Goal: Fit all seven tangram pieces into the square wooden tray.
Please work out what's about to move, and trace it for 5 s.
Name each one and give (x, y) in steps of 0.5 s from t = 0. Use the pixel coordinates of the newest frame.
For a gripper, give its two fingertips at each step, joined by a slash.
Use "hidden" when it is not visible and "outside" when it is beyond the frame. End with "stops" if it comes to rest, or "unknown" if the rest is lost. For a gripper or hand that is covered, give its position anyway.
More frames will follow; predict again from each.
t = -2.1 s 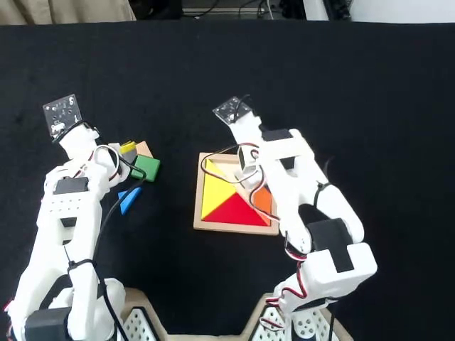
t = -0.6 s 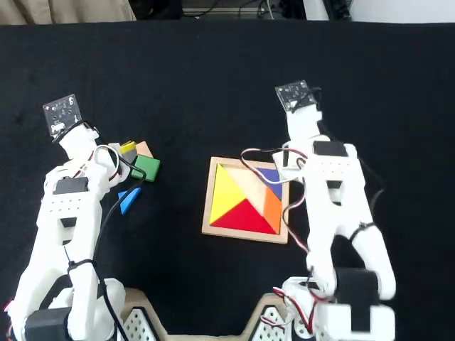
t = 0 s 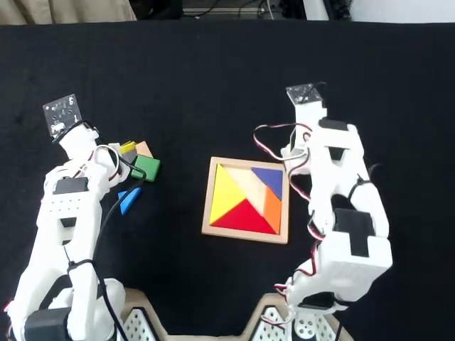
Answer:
purple triangle: (272, 179) (263, 177) stops
small tan triangle: (141, 151) (141, 151) (141, 151) hidden (141, 151) (141, 151) (141, 151) hidden (139, 152) (138, 151) (129, 156)
green square: (146, 168) (146, 168) (146, 168) (146, 168) (146, 168) (146, 168) (145, 172) (143, 181) stops
left gripper: (108, 165)/(132, 151) (108, 165)/(132, 151) (116, 170)/(143, 159) (128, 163)/(162, 159) (130, 150)/(164, 147) (127, 148)/(161, 148) (123, 152)/(158, 156) (121, 161)/(155, 168) (129, 146)/(167, 146) (139, 149)/(171, 148) (122, 150)/(151, 151)
right gripper: (294, 170)/(304, 169) (279, 163)/(290, 161) (283, 167)/(294, 164) stops

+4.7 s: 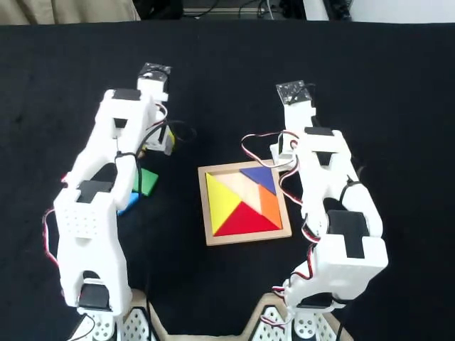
small tan triangle: (138, 151) (124, 159) (122, 160) (123, 159) (124, 158) hidden hidden hidden (242, 199) hidden hidden
left gripper: (141, 153)/(169, 152) (109, 148)/(139, 150) (107, 150)/(134, 152) (112, 154)/(135, 156) (138, 162)/(156, 168) (193, 175)/(205, 191) (233, 182)/(241, 203) (208, 159)/(221, 173) (182, 137)/(202, 144) (129, 152)/(152, 147) (97, 176)/(120, 165)
right gripper: (284, 168)/(295, 165) (284, 168)/(295, 165) (284, 168)/(295, 165) (284, 168)/(295, 165) (297, 168)/(308, 167) (330, 168)/(341, 170) (355, 168)/(365, 172) (348, 164)/(358, 168) (340, 161)/(351, 164) (280, 188)/(291, 185) (237, 215)/(247, 207)

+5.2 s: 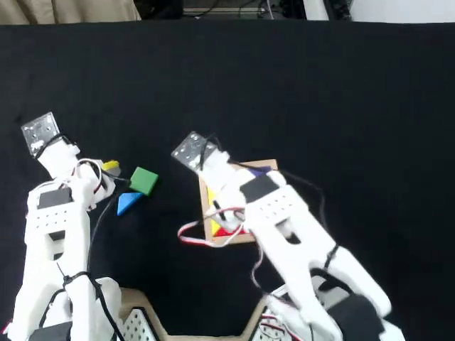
left gripper: (94, 182)/(117, 169) (96, 181)/(118, 168) (104, 184)/(127, 171) (106, 184)/(129, 171) stops
right gripper: (233, 220)/(243, 212) (246, 212)/(256, 205) (253, 202)/(263, 195) (254, 199)/(262, 191) (254, 198)/(260, 188) (254, 197)/(258, 187) (253, 197)/(258, 187) (251, 199)/(255, 189) stops

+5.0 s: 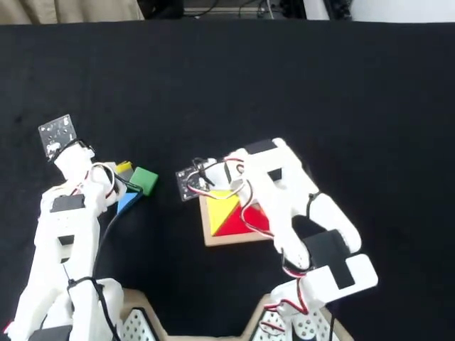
right gripper: (249, 200)/(253, 190) (248, 197)/(253, 187) (245, 196)/(250, 186) (241, 196)/(248, 187) (238, 196)/(246, 187) (238, 197)/(246, 189) (242, 200)/(249, 191) (251, 205)/(259, 197) stops

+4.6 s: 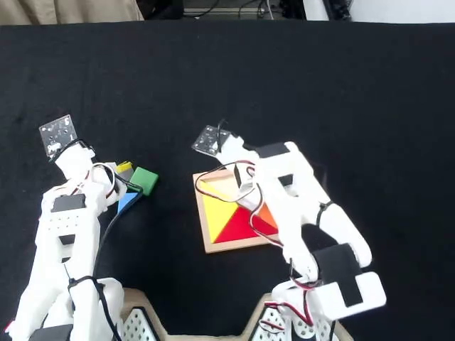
green square: (143, 181) (143, 181) (143, 181) (143, 181) (143, 181) (143, 181) hidden hidden (168, 174) (217, 156) hidden
left gripper: (107, 183)/(130, 170) (107, 183)/(130, 170) (107, 183)/(130, 170) (107, 183)/(130, 170) (83, 185)/(103, 169) (38, 211)/(55, 193) (38, 221)/(55, 204) (38, 229)/(55, 212) (38, 229)/(55, 212) (46, 225)/(62, 208) (48, 224)/(64, 207)
right gripper: (252, 207)/(259, 199) (250, 209)/(259, 200) (250, 210)/(258, 202) (252, 211)/(260, 203) (220, 197)/(231, 187) (153, 197)/(165, 179) (143, 198)/(159, 178) (138, 198)/(156, 176) (159, 182)/(176, 164) (212, 164)/(231, 149) (235, 194)/(253, 177)

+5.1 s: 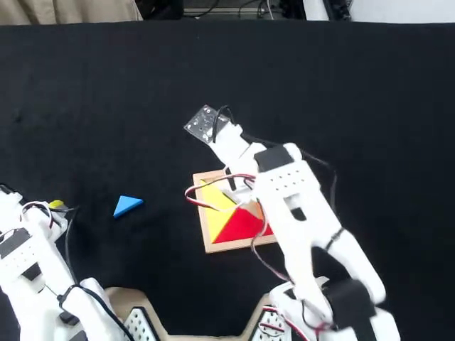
left gripper: (48, 224)/(64, 207) (48, 224)/(64, 207) (48, 224)/(64, 207) (63, 220)/(82, 203) (89, 212)/(112, 198) (114, 204)/(142, 193) (123, 200)/(153, 189) (122, 200)/(151, 188) (121, 199)/(149, 186) stops
right gripper: (238, 202)/(256, 185) (233, 203)/(250, 185) (231, 206)/(248, 186) (242, 201)/(260, 184) (259, 192)/(280, 180) (276, 182)/(299, 176) (283, 178)/(307, 175) stops

